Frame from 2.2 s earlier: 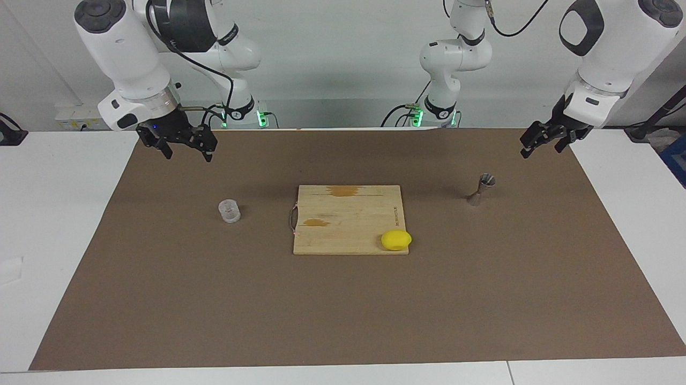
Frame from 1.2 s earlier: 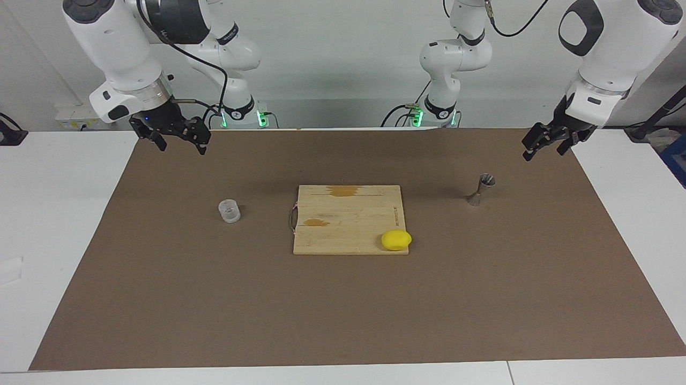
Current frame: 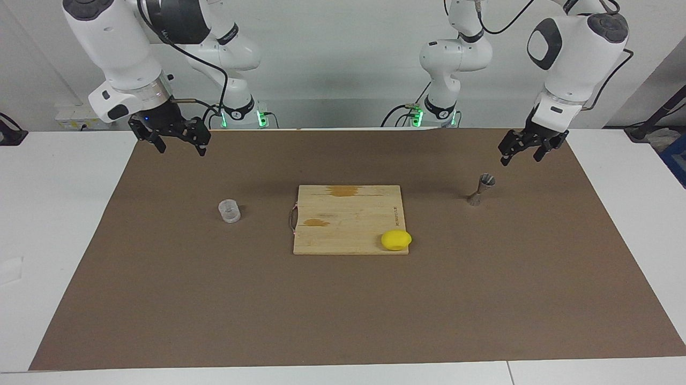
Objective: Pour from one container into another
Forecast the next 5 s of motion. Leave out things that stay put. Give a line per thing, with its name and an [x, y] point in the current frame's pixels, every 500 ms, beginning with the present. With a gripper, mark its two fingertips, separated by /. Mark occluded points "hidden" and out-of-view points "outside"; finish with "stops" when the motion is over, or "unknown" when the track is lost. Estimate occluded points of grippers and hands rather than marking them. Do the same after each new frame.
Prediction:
robot's left gripper: [506, 163]/[536, 159] [498, 159]/[529, 156] [478, 162]/[512, 169] [478, 147]/[503, 169] [497, 137]/[513, 168] [506, 156]/[516, 185] [502, 165]/[511, 194] [512, 163]/[521, 191] [500, 166]/[509, 192] [490, 166]/[499, 192] [487, 169]/[496, 195]

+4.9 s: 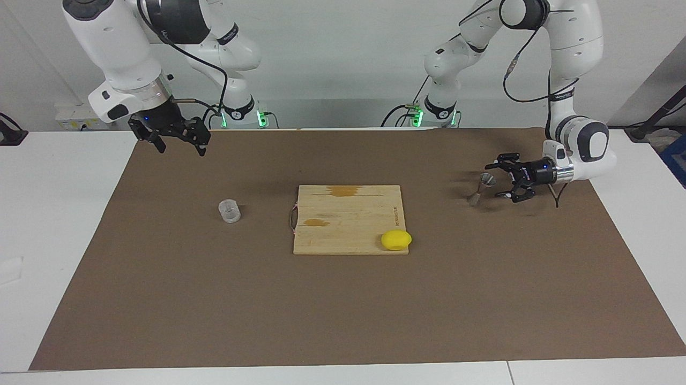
metal jigger: [481, 189] [481, 189] [481, 189] [481, 189] [479, 190] [458, 193] [426, 190] [384, 189] [355, 194] [332, 201] [323, 202]
robot's left gripper: [487, 169]/[496, 195] [486, 169]/[495, 194] [484, 170]/[493, 193] [483, 173]/[490, 191] [483, 176]/[488, 189] [463, 178]/[466, 193] [424, 176]/[425, 191] [388, 177]/[389, 193] [349, 182]/[351, 198] [330, 189]/[335, 204] [320, 188]/[325, 202]
robot's right gripper: [164, 150]/[202, 153] [164, 150]/[202, 153] [164, 150]/[202, 153] [164, 150]/[202, 153] [164, 150]/[202, 153] [164, 150]/[202, 153] [162, 153]/[200, 156] [164, 156]/[199, 161] [179, 164]/[200, 181] [192, 187]/[194, 215] [210, 200]/[211, 226]

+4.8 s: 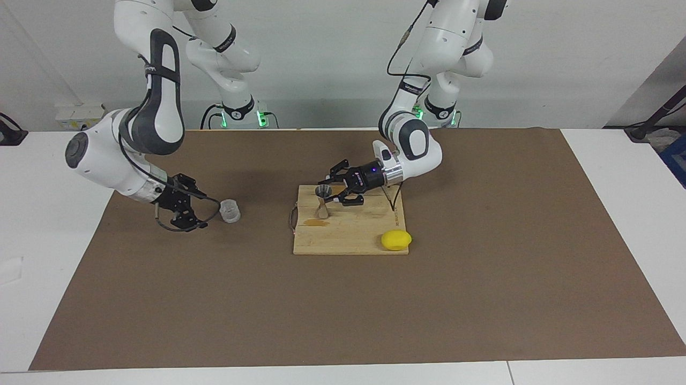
small clear plastic cup: [229, 211] [229, 211] [229, 211] [229, 211] [243, 206] [272, 205] [288, 204] [298, 201] [300, 199] stops
robot's left gripper: [320, 187]/[325, 201] [321, 187]/[328, 205] [332, 189]/[344, 215] [373, 192]/[384, 218] [423, 185]/[432, 210] [480, 179]/[485, 204] [506, 177]/[510, 203] [518, 153]/[526, 181] [515, 136]/[532, 163] [520, 134]/[548, 155] [515, 140]/[547, 149]
robot's right gripper: [204, 198]/[205, 225] [216, 202]/[217, 226] [226, 201]/[228, 224] [232, 207]/[233, 219] [244, 200]/[245, 213] [276, 204]/[276, 217] [288, 203]/[288, 216] [301, 197]/[304, 210] [300, 196]/[305, 208] stops

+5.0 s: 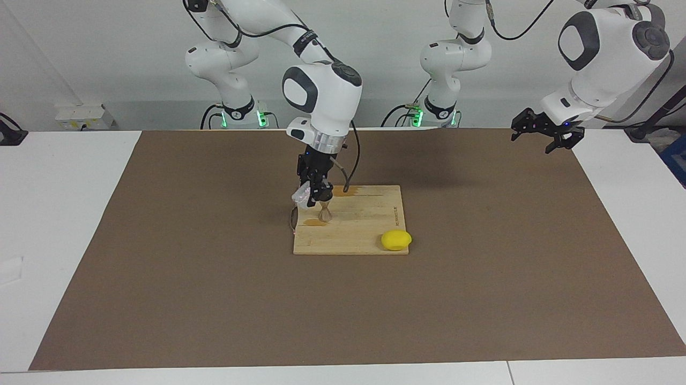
small clear plastic cup: [303, 195] [304, 192] [304, 192] [305, 192] [306, 192] [307, 190] [306, 190] [302, 193] [298, 195] [265, 199] [240, 204]
robot's left gripper: [515, 140]/[546, 149] [509, 145]/[541, 146] [522, 157]/[555, 157] [521, 157]/[554, 157] [517, 157]/[551, 158] [524, 148]/[558, 149] [520, 159]/[553, 160] [515, 150]/[548, 151] stops
robot's right gripper: [302, 194]/[309, 205] [301, 192]/[310, 203] [301, 191]/[310, 201] [302, 192]/[312, 202] [303, 194]/[313, 203] [302, 192]/[313, 201] [304, 191]/[314, 200] [302, 191]/[308, 202] [298, 192]/[301, 205] [265, 200]/[266, 213] [242, 200]/[242, 213]

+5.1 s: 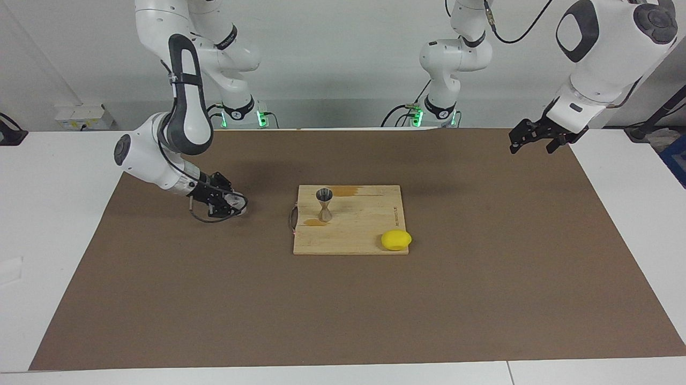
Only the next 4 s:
robot's right gripper: [239, 200]/[239, 213] [234, 199]/[233, 212] [231, 192]/[230, 216] [217, 179]/[227, 198] [197, 170]/[223, 176] [182, 159]/[218, 161] [162, 150]/[201, 154] stops

